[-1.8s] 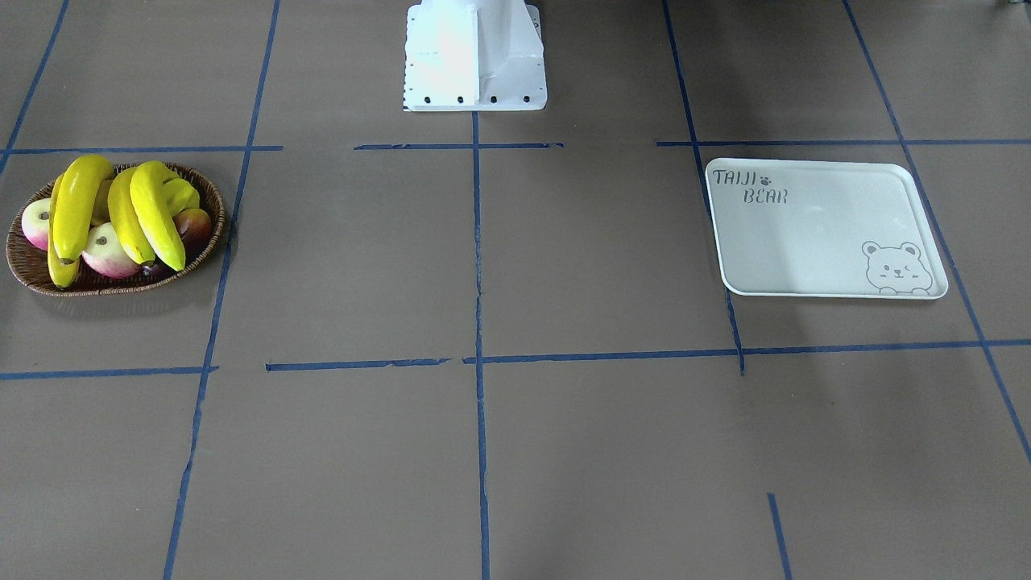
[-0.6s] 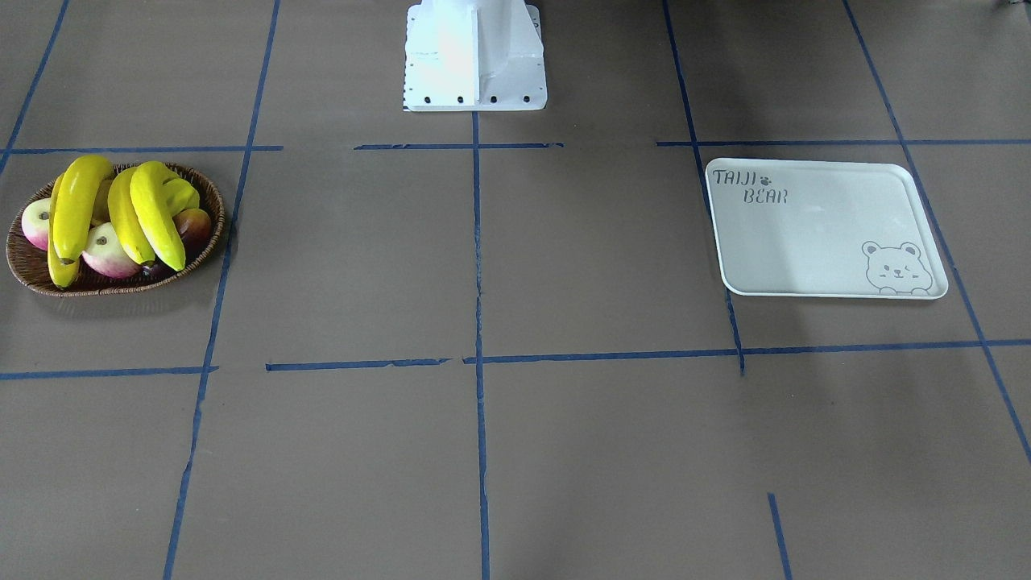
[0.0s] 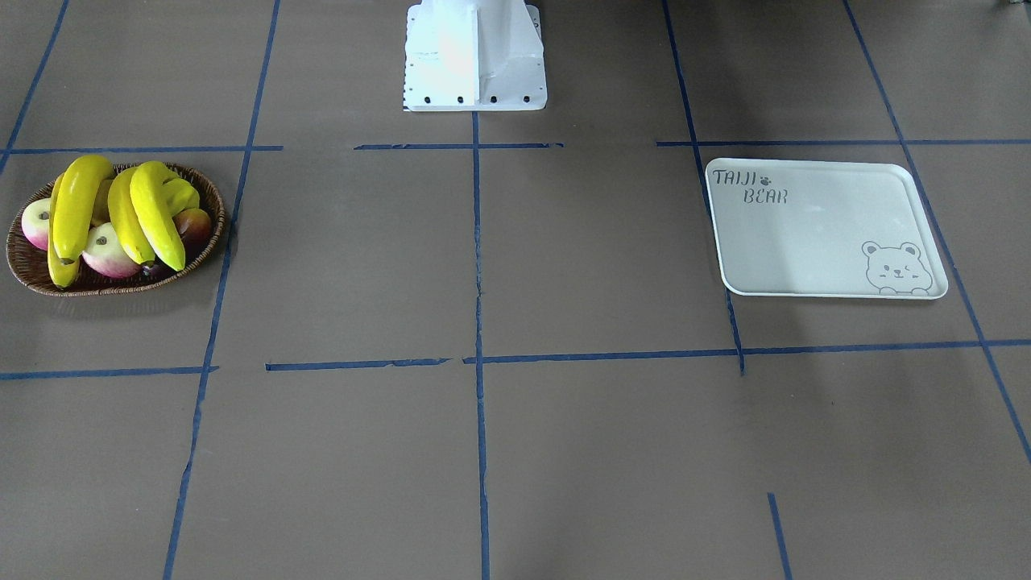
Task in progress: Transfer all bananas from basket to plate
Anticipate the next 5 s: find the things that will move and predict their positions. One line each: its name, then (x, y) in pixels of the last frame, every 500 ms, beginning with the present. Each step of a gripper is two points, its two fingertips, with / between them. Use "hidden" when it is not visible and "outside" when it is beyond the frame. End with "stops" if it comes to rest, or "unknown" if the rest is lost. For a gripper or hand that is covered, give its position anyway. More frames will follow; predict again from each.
yellow banana: (77, 200) (77, 200) (77, 200) (77, 200) (77, 200) (77, 200) (64, 187) (45, 168) (25, 149) (97, 171) (184, 200)
robot's right gripper: outside outside (42, 230)/outside (86, 219)/(17, 214) (98, 216)/(29, 212) (99, 218)/(36, 214) (105, 216)/(49, 213) (94, 214)/(61, 213) (48, 172)/(13, 169) (56, 147)/(17, 147) (140, 208)/(103, 214)

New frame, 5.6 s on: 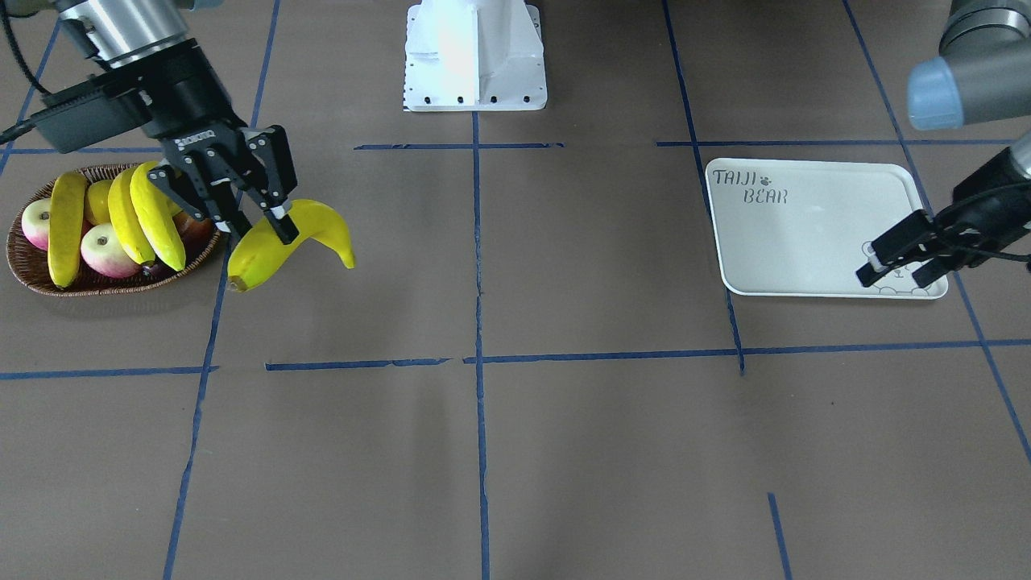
yellow banana: (290, 235) (335, 235) (380, 235) (419, 234) (438, 225) (457, 216) (477, 215) (498, 226) (519, 237) (572, 241) (699, 227)
robot's left gripper: (917, 282)/(865, 281) (761, 274)/(729, 294) (632, 239)/(617, 278) (544, 203)/(529, 248) (524, 197)/(512, 245) (505, 195)/(494, 245) (484, 195)/(475, 245) (484, 217)/(482, 244) (495, 227)/(496, 255) (575, 249)/(571, 276) (698, 240)/(688, 258)
robot's right gripper: (286, 241)/(254, 249) (366, 227)/(336, 236) (396, 224)/(364, 234) (417, 216)/(383, 228) (445, 200)/(411, 213) (463, 193)/(429, 207) (471, 191)/(437, 205) (473, 187)/(437, 202) (488, 157)/(414, 191) (478, 106)/(404, 150) (425, 121)/(351, 161)

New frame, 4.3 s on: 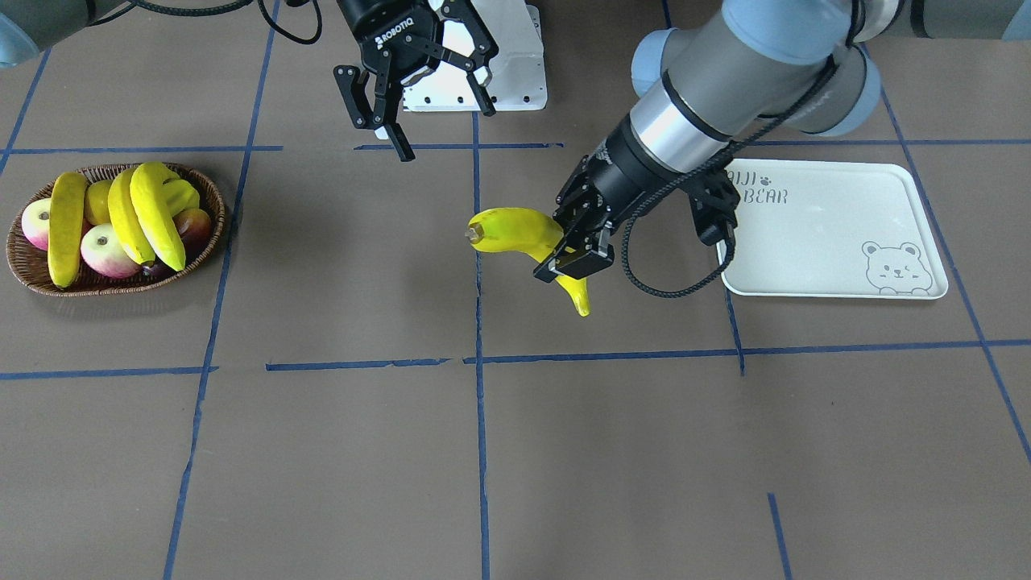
yellow banana: (533, 245) (660, 231) (785, 218) (834, 221) (883, 224) (899, 224) (886, 221) stops
robot's left gripper: (539, 248)/(538, 275) (662, 239)/(653, 260) (795, 249)/(781, 260) (909, 245)/(889, 252) (947, 246)/(923, 254) (932, 248)/(908, 253) (931, 237)/(895, 244) (906, 218)/(857, 222) (880, 203)/(826, 211) (868, 196)/(812, 204) (865, 194)/(808, 201)
robot's right gripper: (487, 120)/(412, 162) (444, 108)/(371, 151) (364, 144)/(283, 173) (290, 163)/(203, 181) (267, 167)/(182, 183) (266, 166)/(182, 182) (262, 165)/(178, 181) (226, 177)/(141, 191) (163, 196)/(83, 206) (169, 214)/(99, 220) (193, 212)/(125, 219)

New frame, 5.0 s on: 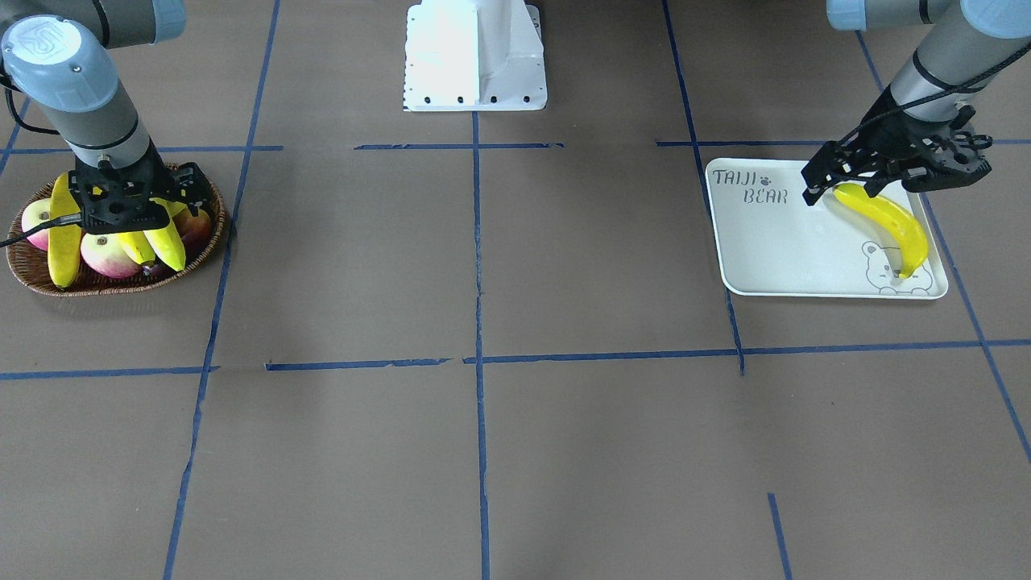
greenish-yellow banana: (156, 213) (156, 213) (152, 214) (155, 213) (191, 204) (228, 202) (271, 205) (333, 194) (384, 178) (404, 169) (406, 167)
robot's left gripper: (865, 194)/(808, 201) (864, 192)/(807, 199) (864, 192)/(807, 199) (862, 190)/(806, 197) (846, 191)/(792, 199) (768, 182)/(721, 198) (654, 163)/(620, 196) (583, 165)/(568, 211) (522, 177)/(521, 230) (477, 174)/(488, 231) (430, 147)/(439, 203)
robot's right gripper: (193, 212)/(125, 218) (186, 210)/(123, 214) (168, 215)/(137, 217) (152, 200)/(118, 203) (176, 191)/(139, 193) (263, 197)/(226, 199) (273, 202)/(232, 208) (329, 187)/(287, 193) (393, 161)/(353, 168) (406, 153)/(365, 161) (409, 151)/(368, 160)

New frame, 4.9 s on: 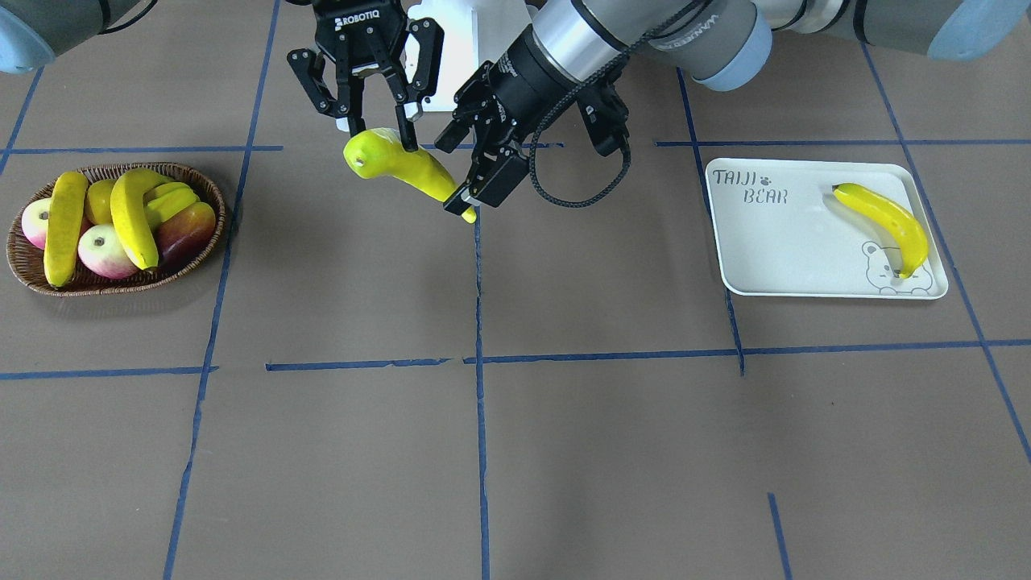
greenish-yellow banana: (406, 168) (409, 166) (406, 159) (411, 159) (455, 191) (534, 203) (624, 209) (719, 208) (795, 210) (836, 216) (849, 226)
robot's left gripper: (440, 151)/(449, 208) (413, 137)/(420, 192) (412, 156)/(417, 190) (412, 162)/(415, 185) (456, 197)/(460, 220) (545, 223)/(543, 244) (642, 239)/(632, 252) (747, 253)/(733, 260) (835, 244)/(816, 248) (888, 255)/(866, 259) (909, 256)/(884, 261)
robot's right gripper: (408, 152)/(367, 160) (411, 150)/(370, 159) (411, 148)/(369, 157) (428, 131)/(341, 150) (406, 73)/(321, 103) (354, 47)/(276, 75) (282, 86)/(199, 97) (266, 107)/(183, 112) (260, 122)/(179, 125) (260, 131)/(180, 133) (260, 135)/(180, 137)

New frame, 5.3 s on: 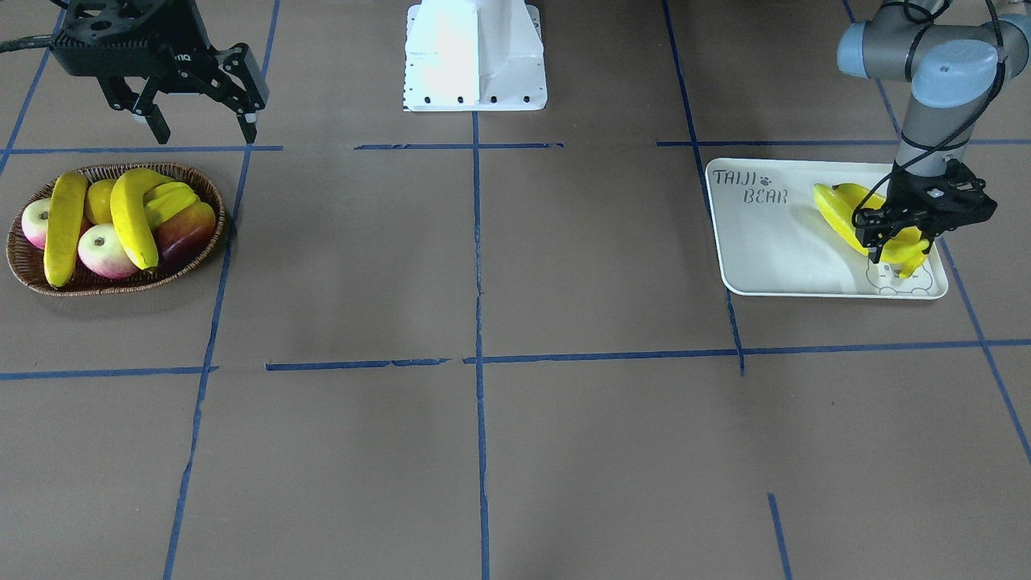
yellow banana: (132, 214) (132, 214) (132, 214) (132, 214) (132, 214) (133, 207) (135, 197) (137, 187) (203, 208) (276, 217) (364, 201)
robot's left gripper: (918, 252)/(875, 260) (909, 244)/(852, 252) (895, 207)/(833, 214) (891, 195)/(828, 203) (886, 193)/(823, 200) (885, 192)/(822, 198) (885, 192)/(822, 198) (882, 192)/(819, 198) (819, 189)/(763, 195) (705, 174)/(666, 193) (591, 157)/(578, 191)
robot's right gripper: (250, 139)/(170, 140) (178, 157)/(97, 157) (132, 182)/(53, 189) (131, 220)/(61, 228) (152, 222)/(86, 231) (159, 221)/(98, 230) (153, 222)/(124, 227) (148, 197)/(118, 204) (175, 208)/(140, 217) (279, 231)/(244, 238) (375, 200)/(345, 208)

